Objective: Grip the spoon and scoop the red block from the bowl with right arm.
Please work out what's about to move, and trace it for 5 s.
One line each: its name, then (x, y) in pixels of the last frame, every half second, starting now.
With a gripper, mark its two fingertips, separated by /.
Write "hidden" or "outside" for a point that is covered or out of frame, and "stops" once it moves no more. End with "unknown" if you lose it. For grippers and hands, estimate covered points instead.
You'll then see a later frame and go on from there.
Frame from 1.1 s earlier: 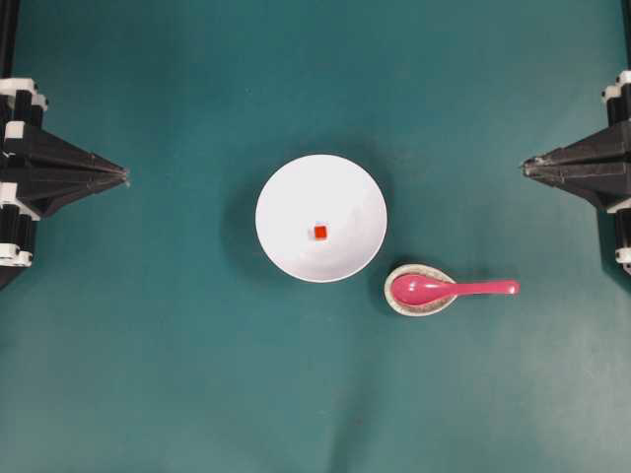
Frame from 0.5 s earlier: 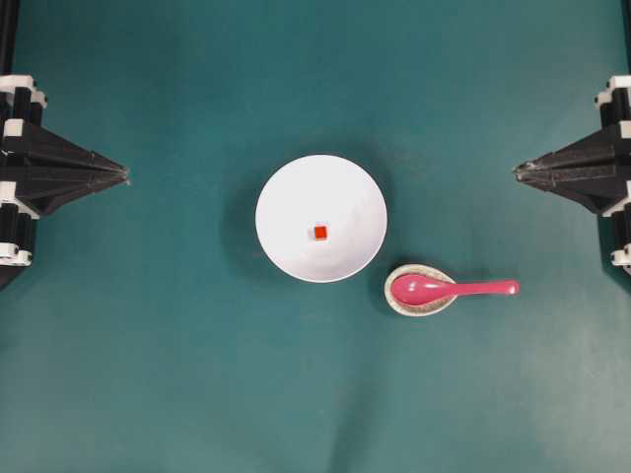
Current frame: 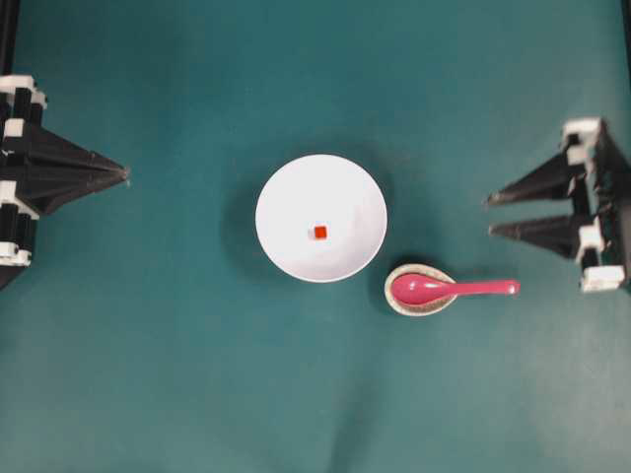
pink spoon: (453, 289) (453, 289) (452, 288) (451, 288) (451, 288) (449, 286) (412, 267) (387, 221) (374, 212) (362, 222) (355, 225)
small red block: (320, 233) (320, 233) (320, 233) (320, 233) (320, 233) (320, 233) (320, 233) (320, 233) (320, 233) (315, 229) (309, 222)
left gripper: (128, 171)/(128, 178) (130, 175)/(130, 181) (130, 175)/(130, 182) (130, 176)/(130, 183) (131, 177)/(131, 184) (131, 178)/(131, 185) (132, 181)/(132, 188) (133, 185)/(133, 191) stops
right gripper: (487, 200)/(489, 231) (479, 252)/(483, 278) (471, 272)/(474, 296) (473, 272)/(475, 295) (471, 274)/(473, 295) (469, 276)/(469, 295) (441, 258)/(439, 278) (417, 211)/(415, 226) (394, 200)/(391, 214) (375, 212)/(373, 226) (367, 215)/(365, 229)

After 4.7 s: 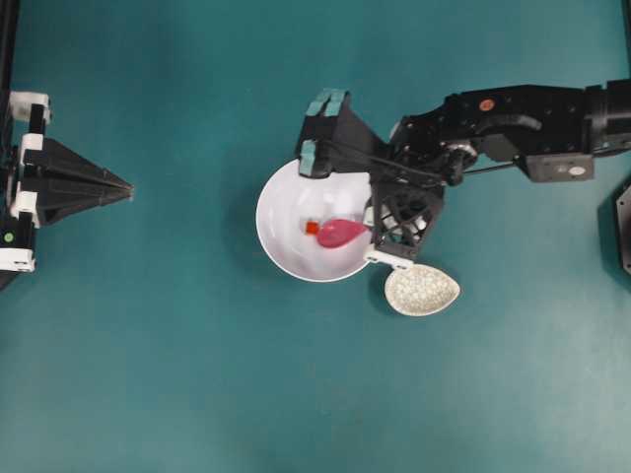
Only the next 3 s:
pink spoon: (358, 230) (353, 222) (349, 215) (327, 203) (324, 207) (339, 198) (356, 185)
small red block: (312, 228) (307, 219) (303, 211) (286, 202) (281, 207) (294, 196) (310, 183)
right gripper: (370, 220)/(368, 234) (366, 213)/(363, 227) (362, 206)/(359, 220) (343, 194)/(340, 208) (343, 198)/(340, 212) (364, 187)/(361, 206) (388, 173)/(385, 196)

